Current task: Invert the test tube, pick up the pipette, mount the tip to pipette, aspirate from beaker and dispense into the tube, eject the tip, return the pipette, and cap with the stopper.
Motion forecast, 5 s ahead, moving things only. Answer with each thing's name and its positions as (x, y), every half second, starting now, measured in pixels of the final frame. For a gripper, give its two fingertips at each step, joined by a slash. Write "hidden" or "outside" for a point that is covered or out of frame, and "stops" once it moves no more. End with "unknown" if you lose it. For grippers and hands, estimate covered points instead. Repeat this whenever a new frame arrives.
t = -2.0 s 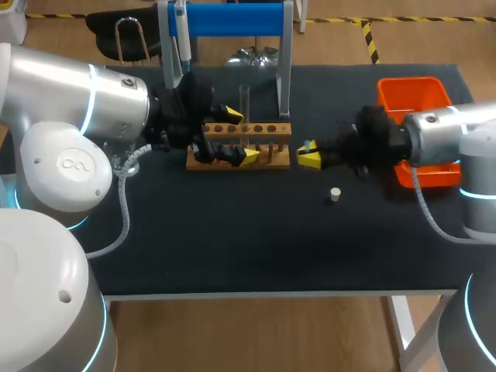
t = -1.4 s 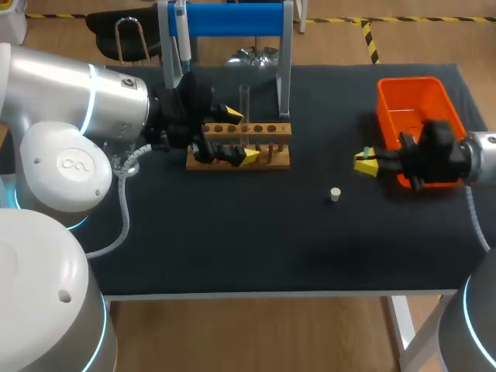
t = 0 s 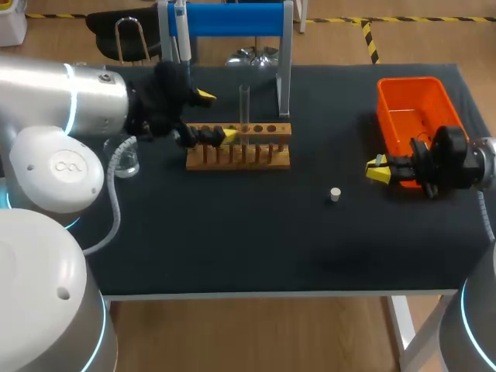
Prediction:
robot's left gripper: (216, 102)/(235, 132) (174, 78)/(199, 102) (161, 65)/(192, 80) (158, 57)/(194, 66) (162, 47)/(200, 52) (163, 37)/(200, 39) (165, 30)/(202, 32) (168, 27)/(199, 29) (173, 25)/(194, 27) (173, 22)/(192, 24) (173, 20)/(191, 22)

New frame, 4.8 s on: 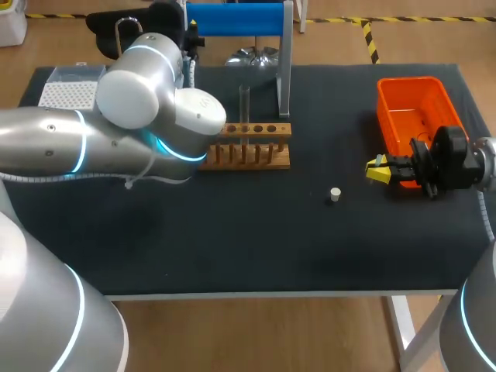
robot's left gripper: (173, 21)/(191, 23) (173, 19)/(190, 21) (173, 18)/(191, 19) (173, 18)/(191, 19) (173, 17)/(190, 18) (173, 17)/(190, 18) (175, 19)/(189, 19) (177, 15)/(186, 16) (177, 4)/(187, 5) (181, 11)/(192, 13) (191, 17)/(201, 20)

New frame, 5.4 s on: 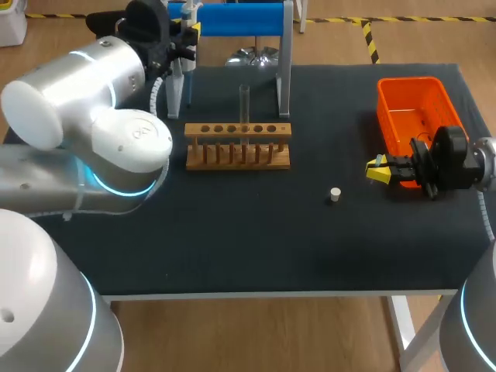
white and blue pipette: (188, 48) (196, 49) (204, 50) (200, 51) (212, 57) (237, 64) (257, 67) (268, 65) (270, 57) stops
robot's left gripper: (188, 21)/(198, 25) (190, 18)/(199, 22) (205, 18)/(214, 24) (205, 21)/(212, 28) (220, 29)/(224, 37) (246, 36)/(247, 45) (270, 42)/(271, 51) (281, 38)/(282, 48) (284, 30)/(284, 40) (283, 26)/(284, 36) (283, 26)/(284, 36)

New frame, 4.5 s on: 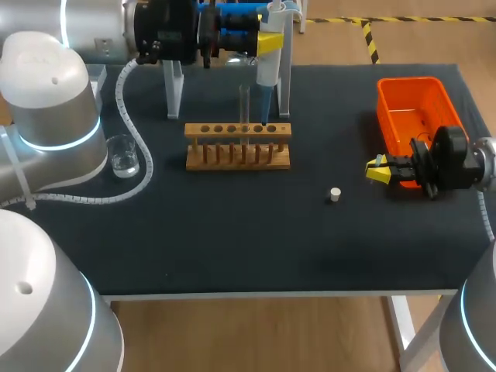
translucent blue pipette tip: (376, 165) (376, 165) (376, 165) (376, 165) (376, 165) (375, 165) (370, 165) (336, 159) (304, 151) (283, 145) (270, 140)
robot's right gripper: (365, 171)/(364, 169) (365, 171)/(364, 169) (365, 171)/(364, 169) (365, 171)/(364, 169) (365, 171)/(364, 169) (365, 171)/(364, 169) (360, 172)/(360, 170) (324, 168)/(324, 166) (291, 158)/(291, 155) (271, 151)/(271, 149) (258, 147)/(257, 144)

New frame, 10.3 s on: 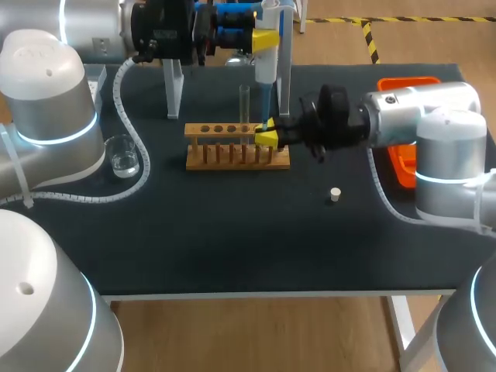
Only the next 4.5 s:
white and blue pipette: (267, 52) (266, 46) (266, 55) (266, 55) (266, 55) (264, 54) (233, 55) (173, 60) (126, 65) (110, 67)
translucent blue pipette tip: (264, 133) (263, 128) (263, 135) (262, 135) (262, 136) (261, 135) (233, 134) (178, 134) (139, 134) (126, 135)
robot's left gripper: (279, 24)/(279, 33) (279, 20)/(279, 29) (279, 27)/(279, 36) (279, 27)/(279, 36) (279, 27)/(279, 36) (279, 27)/(279, 36) (248, 28)/(249, 37) (178, 32)/(180, 41) (127, 40)/(129, 49) (111, 44)/(113, 53)
robot's right gripper: (252, 136)/(252, 134) (250, 129)/(250, 127) (255, 143)/(251, 126) (284, 167)/(275, 133) (311, 178)/(302, 143) stops

